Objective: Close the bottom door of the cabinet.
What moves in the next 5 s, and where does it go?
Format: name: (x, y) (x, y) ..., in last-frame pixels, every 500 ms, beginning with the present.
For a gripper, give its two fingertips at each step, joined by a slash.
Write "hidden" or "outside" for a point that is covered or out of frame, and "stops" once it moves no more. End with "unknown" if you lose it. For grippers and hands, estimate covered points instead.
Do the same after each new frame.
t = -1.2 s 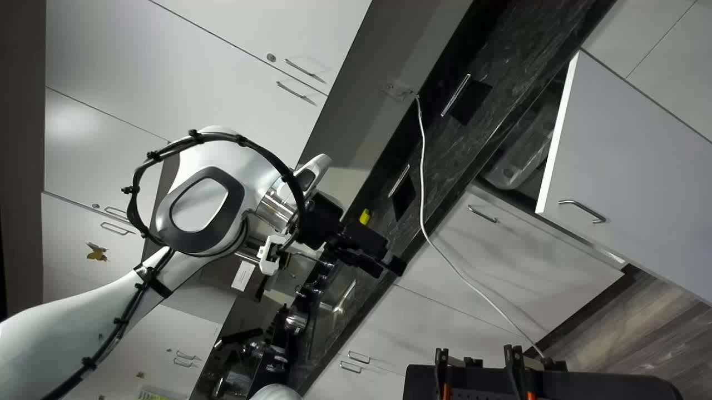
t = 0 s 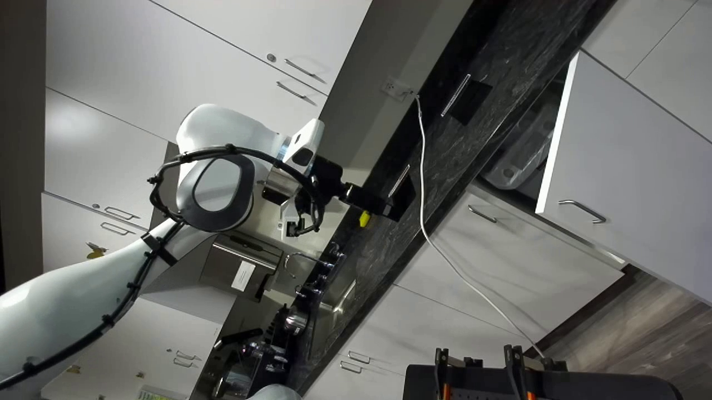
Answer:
gripper: (399, 214)/(380, 208) (447, 191)/(427, 175) (488, 203)/(468, 182) (485, 204)/(466, 183) (515, 186)/(500, 156) (548, 167)/(541, 129) (572, 170)/(568, 131) (574, 174)/(570, 136) (584, 189)/(583, 153) (582, 184)/(582, 170) (579, 184)/(579, 183)

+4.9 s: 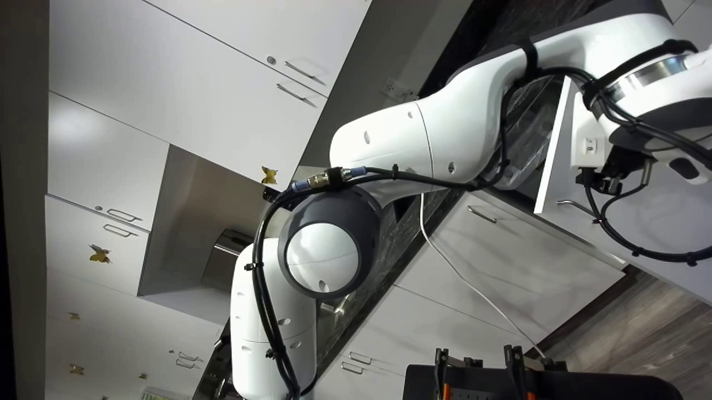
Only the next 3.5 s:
white cabinet door: (644, 186) (644, 186) (640, 184) (629, 181) (615, 176) (605, 170) stops
gripper: (582, 181)/(582, 181) (569, 191)/(569, 190) (555, 190)/(555, 189) (533, 184)/(533, 184) (514, 181)/(514, 181) (497, 175)/(497, 175) (495, 175)/(495, 175) (516, 186)/(517, 186)

